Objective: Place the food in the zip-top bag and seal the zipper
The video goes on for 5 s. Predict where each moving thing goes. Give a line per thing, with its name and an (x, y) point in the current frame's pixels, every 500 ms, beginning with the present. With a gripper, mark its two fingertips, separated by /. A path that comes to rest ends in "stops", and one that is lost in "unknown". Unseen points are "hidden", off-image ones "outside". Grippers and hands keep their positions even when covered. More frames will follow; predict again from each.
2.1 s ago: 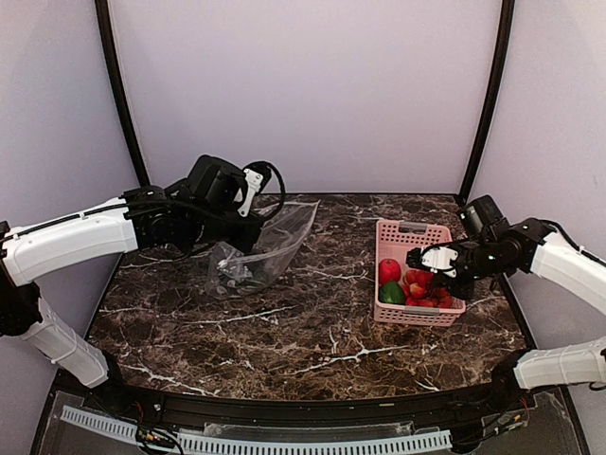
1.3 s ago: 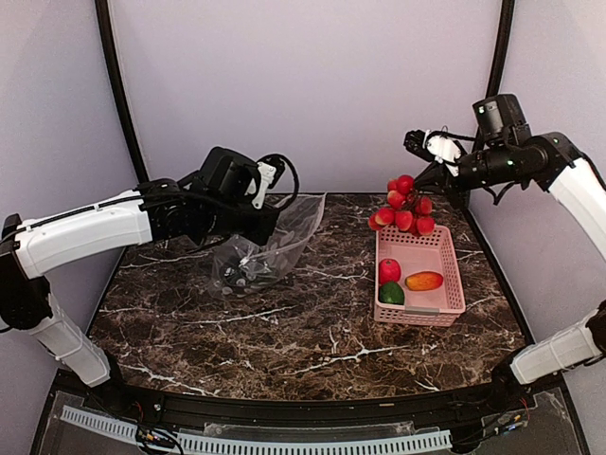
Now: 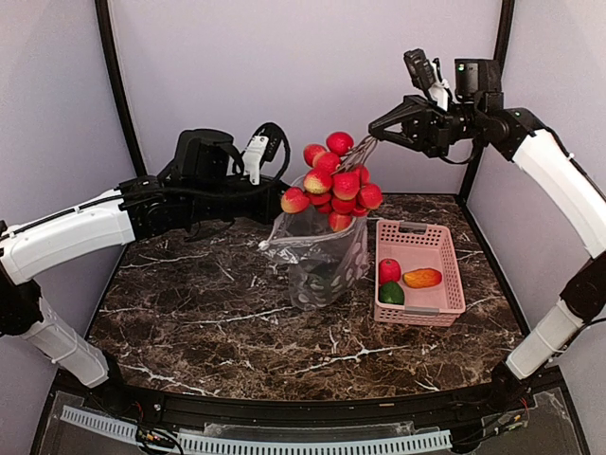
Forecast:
clear zip-top bag: (320, 248) (292, 245) (288, 243) (291, 251) (291, 253) (289, 253) (293, 254) (294, 254) (293, 254) (291, 253) (282, 250)
bunch of red lychees: (334, 182) (332, 201) (325, 227) (326, 220) (316, 235) (308, 253) (311, 254) (315, 251) (316, 247) (311, 247) (288, 263)
robot's left gripper: (298, 196)/(298, 196) (293, 199)/(293, 199) (290, 197)/(290, 197) (296, 204)/(296, 204) (301, 210)/(301, 210) (301, 209)/(301, 209) (303, 210)/(303, 210) (304, 211)/(304, 211) (305, 212)/(305, 212) (301, 219)/(301, 219) (278, 209)/(278, 209)
robot's right gripper: (372, 131)/(371, 130) (364, 154)/(364, 153) (354, 182)/(354, 181) (346, 177)/(346, 176) (329, 191)/(329, 190) (317, 224)/(316, 223) (319, 222)/(319, 220) (320, 219)/(320, 217) (318, 229)/(318, 227) (314, 222)/(317, 205) (330, 227)/(328, 205)

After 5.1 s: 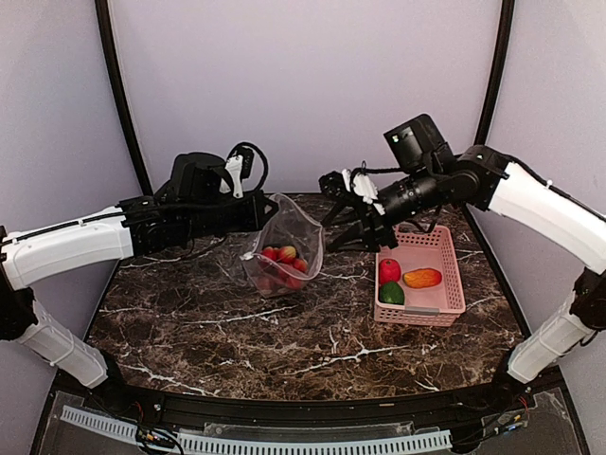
clear zip-top bag: (279, 249) (277, 251) (276, 252) (274, 255) (272, 261) (274, 262) stops
bunch of red lychees: (281, 268) (281, 270) (284, 274) (286, 281) (283, 287) (285, 289) stops
robot's left gripper: (276, 207)/(276, 207) (273, 212)/(273, 212) (269, 216)/(269, 216) (255, 194)/(255, 194) (261, 203)/(261, 203) (260, 202)/(260, 202) (257, 205)/(257, 205) (258, 206)/(258, 206) (262, 211)/(262, 211) stops
robot's right gripper: (328, 249)/(323, 226) (309, 293)/(304, 269) (297, 270)/(297, 268) (294, 238)/(293, 237) (288, 238)/(288, 236) (292, 253)/(289, 223) (361, 211)/(361, 187) (393, 225)/(397, 208) (420, 251)/(424, 237) (423, 274)/(425, 259) (419, 283)/(421, 265)

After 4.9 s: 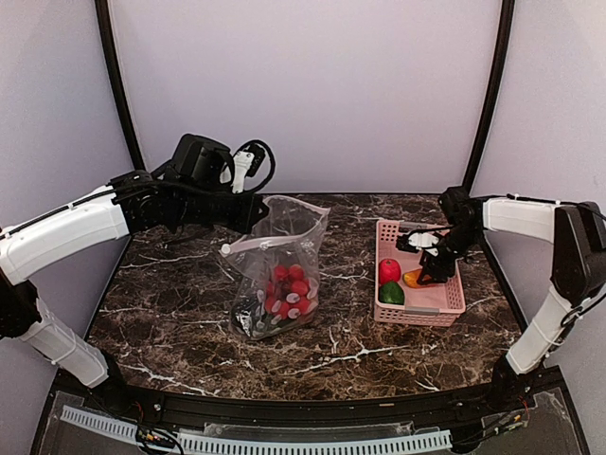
orange mango: (422, 278) (424, 281) (426, 283) (416, 255) (391, 205) (366, 176) (344, 166) (321, 172) (305, 189) (295, 221) (295, 279)
robot's right gripper: (420, 283)/(422, 265) (416, 288)/(417, 270) (416, 290)/(417, 277) (409, 267)/(411, 254) (379, 210)/(379, 196) (356, 175)/(353, 160) (331, 168)/(327, 155) (311, 168)/(307, 158) (295, 188)/(290, 178) (285, 204)/(278, 189) (295, 217)/(289, 196)

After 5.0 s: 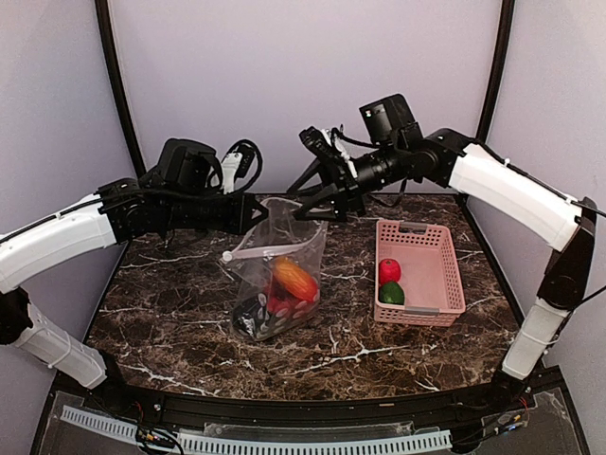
clear zip-top bag: (276, 267) (276, 271) (276, 272) (301, 272) (292, 283) (280, 296) (280, 296) (280, 287) (280, 276) stops
bunch of red lychees: (292, 298) (292, 299) (292, 300) (308, 313) (309, 320) (303, 321) (304, 321) (303, 318) (302, 312) stops
orange mango: (295, 279) (296, 282) (296, 283) (314, 279) (307, 286) (294, 297) (294, 301) (290, 302) (283, 304) (277, 306) (263, 311)
robot's left gripper: (265, 213)/(265, 213) (258, 213)/(268, 215) (247, 224)/(255, 227) (245, 171)/(256, 177) (255, 181)/(280, 196) (269, 213)/(288, 230) (255, 241)/(264, 251) (259, 227)/(259, 227) (266, 211)/(266, 211) (265, 218)/(265, 218) (263, 218)/(263, 218)
robot's right gripper: (295, 217)/(289, 196) (292, 264)/(286, 244) (290, 260)/(288, 257) (291, 224)/(290, 223) (288, 253)/(287, 251) (270, 275)/(270, 273) (274, 277)/(273, 276) (290, 274)/(278, 250) (386, 224)/(383, 205) (385, 240)/(390, 227) (382, 260)/(389, 247)

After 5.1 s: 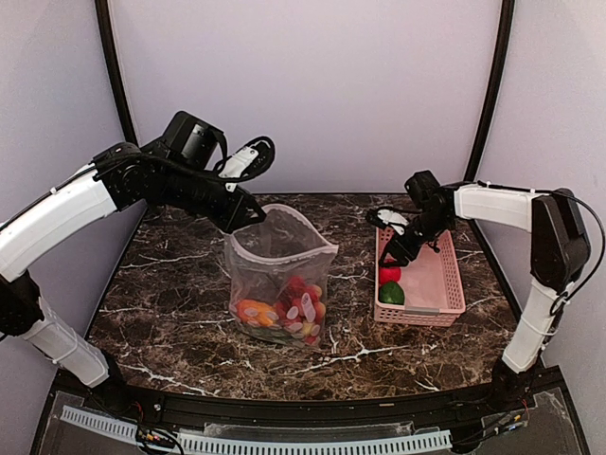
clear zip-top bag: (279, 275) (279, 275) (280, 275) (281, 276) (281, 276) (281, 276) (281, 276) (280, 277) (279, 277) (278, 278) (267, 255)
bunch of red lychees: (300, 309) (300, 309) (300, 309) (300, 309) (300, 309) (300, 309) (300, 309) (301, 311) (301, 310) (301, 308) (281, 279)
orange mango: (259, 313) (259, 313) (259, 313) (259, 313) (259, 313) (259, 313) (259, 313) (258, 314) (255, 314) (256, 313) (245, 296)
red apple: (389, 271) (390, 272) (393, 270) (391, 244) (355, 207) (322, 200) (291, 216) (288, 295) (283, 305) (283, 301) (275, 282)
robot's left gripper: (263, 218)/(263, 218) (264, 217)/(264, 217) (265, 220)/(265, 220) (267, 223)/(267, 223) (267, 221)/(267, 221) (268, 221)/(268, 221) (267, 220)/(267, 220) (265, 222)/(265, 222) (264, 223)/(264, 223) (258, 217)/(258, 217) (248, 210)/(248, 210)
robot's right gripper: (382, 264)/(390, 251) (384, 274)/(393, 261) (386, 275)/(394, 263) (391, 238)/(400, 226) (365, 197)/(368, 181) (326, 192)/(322, 169) (294, 222)/(292, 199) (284, 234)/(282, 202) (281, 274)/(272, 240) (273, 256)/(272, 251) (292, 258)/(289, 245)

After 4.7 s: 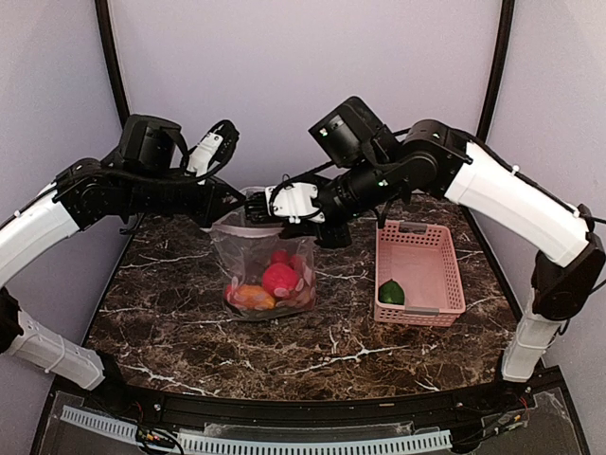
bunch of red lychees: (287, 280) (275, 278) stops
red apple: (279, 280) (271, 285) (269, 286) (269, 286) (269, 286) (269, 286) (269, 286) (269, 290) stops
green avocado: (391, 293) (391, 293) (391, 293) (391, 293) (391, 293) (391, 293) (389, 293) (387, 294) (388, 291) (389, 271) (392, 236)
robot's left gripper: (243, 200)/(243, 200) (250, 213)/(250, 213) (251, 211)/(251, 211) (252, 211)/(252, 211) (252, 212)/(252, 212) (253, 212)/(253, 212) (253, 213)/(253, 213) (254, 215)/(254, 215) (254, 218)/(254, 218) stops
robot's right gripper: (283, 237)/(283, 234) (297, 258)/(292, 235) (367, 205)/(367, 184) (405, 262)/(408, 248) (402, 279)/(408, 265) (396, 292)/(401, 278) (391, 299)/(397, 285) (387, 302)/(392, 288) (386, 306)/(394, 292) (390, 291)/(396, 279) (387, 226)/(393, 211)

